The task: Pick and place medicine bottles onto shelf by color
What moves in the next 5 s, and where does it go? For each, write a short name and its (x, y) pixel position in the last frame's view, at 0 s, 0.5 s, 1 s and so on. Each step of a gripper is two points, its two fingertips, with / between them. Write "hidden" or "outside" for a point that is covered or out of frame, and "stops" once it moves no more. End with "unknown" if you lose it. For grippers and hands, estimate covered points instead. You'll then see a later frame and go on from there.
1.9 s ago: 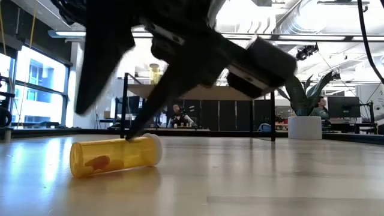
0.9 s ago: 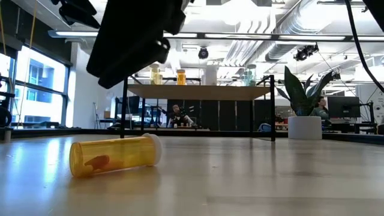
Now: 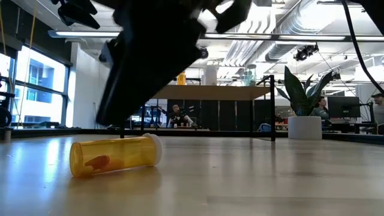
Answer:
amber pill bottle with white cap: (115, 155) (112, 155) (88, 114) (65, 73) (68, 46) (77, 23) (83, 2) hidden hidden hidden hidden
robot's left gripper: (99, 28)/(96, 15) (99, 28)/(97, 15) (99, 28)/(96, 14) (90, 10)/outside (74, 5)/outside (66, 6)/outside (64, 11)/outside (63, 10)/outside outside outside outside
robot's right gripper: (118, 122)/(109, 123) (125, 162)/(116, 158) (120, 160)/(118, 159) (70, 103)/(79, 108) (64, 29)/(74, 34) (90, 33)/(92, 29) (85, 8)/(86, 1) outside outside outside outside

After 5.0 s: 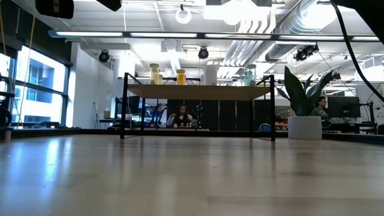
amber pill bottle with white cap: hidden (96, 5) (105, 11) (114, 16) (124, 22) (137, 3) hidden hidden hidden hidden hidden
robot's left gripper: outside (93, 13)/(95, 3) (110, 33)/(111, 28) (120, 33)/(121, 29) (125, 31)/(126, 28) (139, 14)/(140, 10) outside (178, 1)/outside outside stops
robot's right gripper: outside outside (132, 3)/outside (140, 2)/outside outside outside outside outside outside outside outside

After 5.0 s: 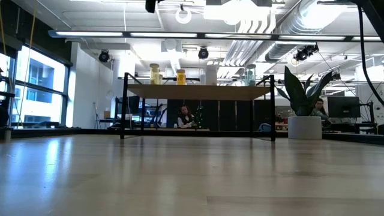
amber pill bottle with white cap: hidden hidden (187, 1) hidden hidden (196, 33) (183, 55) (181, 69) (181, 75) stops
robot's left gripper: outside outside (181, 8)/outside (179, 10)/(185, 0) (177, 10)/(183, 1) (171, 11)/(179, 4) (158, 10)/(166, 2) (156, 12)/(164, 5) (157, 12)/(164, 5) (156, 14)/(163, 8) (156, 15)/(163, 9)
robot's right gripper: outside outside outside outside outside (193, 18)/(193, 22) (179, 47)/(180, 49) (176, 63)/(178, 65) (176, 67)/(178, 68) (176, 67)/(178, 69) (174, 65)/(177, 66)

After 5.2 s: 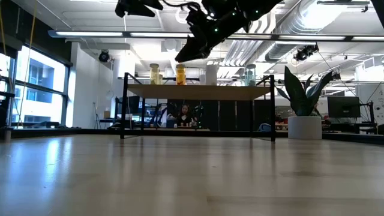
robot's left gripper: (156, 15)/(163, 9) (144, 2)/outside (127, 15)/(128, 1) (105, 32)/(99, 15) (97, 53)/(87, 39) (100, 65)/(91, 52) stops
robot's right gripper: (175, 60)/(177, 61) (174, 30)/(176, 33) outside outside outside outside outside (297, 25)/(292, 37) (301, 43)/(296, 54) (303, 64)/(299, 75) (303, 65)/(299, 75)

